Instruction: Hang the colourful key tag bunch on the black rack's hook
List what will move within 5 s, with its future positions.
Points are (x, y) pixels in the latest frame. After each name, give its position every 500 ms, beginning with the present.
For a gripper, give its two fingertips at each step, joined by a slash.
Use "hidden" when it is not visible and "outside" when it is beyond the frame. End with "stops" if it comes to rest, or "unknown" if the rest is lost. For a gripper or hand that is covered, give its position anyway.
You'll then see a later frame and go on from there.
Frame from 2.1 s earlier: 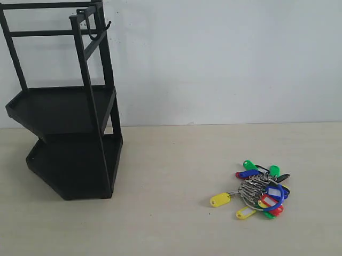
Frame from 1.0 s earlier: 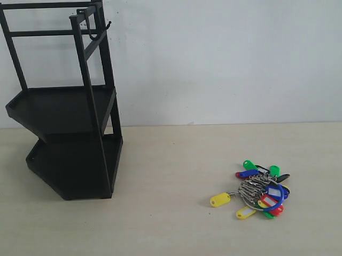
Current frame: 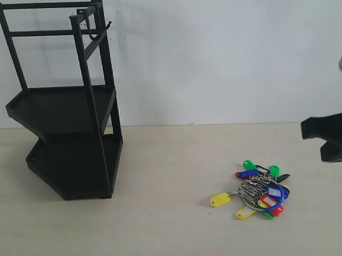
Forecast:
colourful key tag bunch: (259, 191) (259, 191) (259, 191) (259, 191) (259, 191) (258, 187) (256, 164) (258, 147) (256, 141) (247, 135) (215, 104)
robot's right gripper: (323, 154)/(324, 154) (272, 187)/(295, 192) (268, 204)/(288, 210) (266, 196)/(286, 203) (265, 197)/(284, 205) (271, 198)/(276, 200) (274, 152)/(277, 153) (278, 118)/(280, 118) (274, 111)/(277, 111) (262, 105)/(264, 104) (235, 78)/(237, 78)

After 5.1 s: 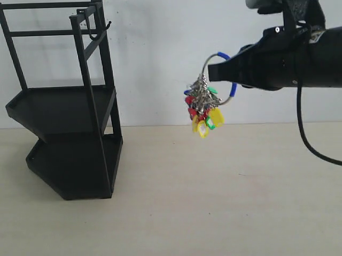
colourful key tag bunch: (208, 97) (151, 75) (126, 65) (109, 61) (108, 64) (106, 69) (105, 86) stops
robot's right gripper: (224, 68)/(226, 68) (165, 39)/(167, 39) (140, 29)/(143, 29) (118, 28)/(121, 28) (105, 29)/(108, 28) (103, 29)/(106, 28) (84, 28)/(121, 23) (109, 51)/(109, 51) (178, 101)/(178, 101) (196, 159)/(196, 159) (271, 163)/(271, 163)

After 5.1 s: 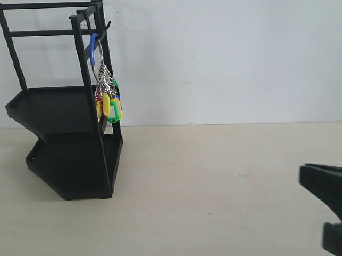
robot's right gripper: (304, 174)/(304, 174) outside outside outside outside outside outside stops

